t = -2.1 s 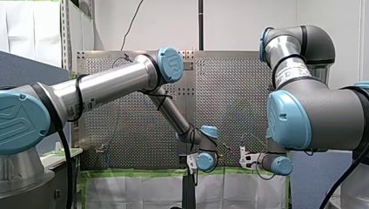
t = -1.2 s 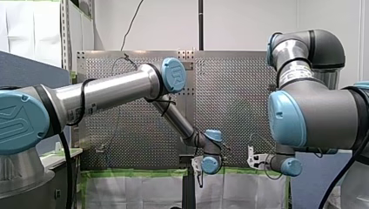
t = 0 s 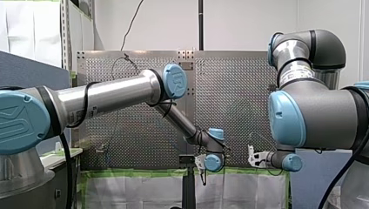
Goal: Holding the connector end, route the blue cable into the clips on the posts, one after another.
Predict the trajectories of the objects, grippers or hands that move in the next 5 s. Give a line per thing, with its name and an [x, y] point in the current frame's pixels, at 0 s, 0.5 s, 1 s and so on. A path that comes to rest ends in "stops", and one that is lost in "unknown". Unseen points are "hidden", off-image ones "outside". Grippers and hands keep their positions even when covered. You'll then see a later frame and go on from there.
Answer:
robot's left gripper: [223, 155] [223, 154] [221, 151] [221, 152] [221, 153] [218, 148] [216, 148] [215, 146] [216, 147] [215, 153] [223, 153]
robot's right gripper: [252, 156] [251, 154] [250, 152] [251, 150] [251, 148] [253, 146] [252, 143] stops

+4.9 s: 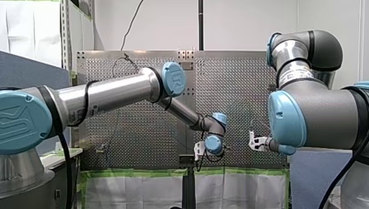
robot's left gripper: [221, 151] [227, 155] [227, 152] [227, 152] [227, 152] [230, 139] [218, 125] [212, 121] [206, 114] [201, 102] [195, 90]

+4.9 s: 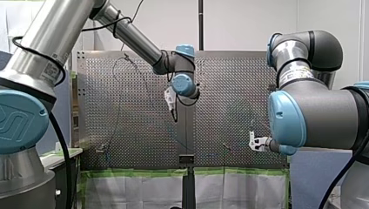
robot's left gripper: [197, 92] [190, 81] [181, 72] [177, 91] [169, 119] [160, 129] stops
robot's right gripper: [253, 141] [253, 141] [258, 143] [264, 145] [263, 134] [262, 118] stops

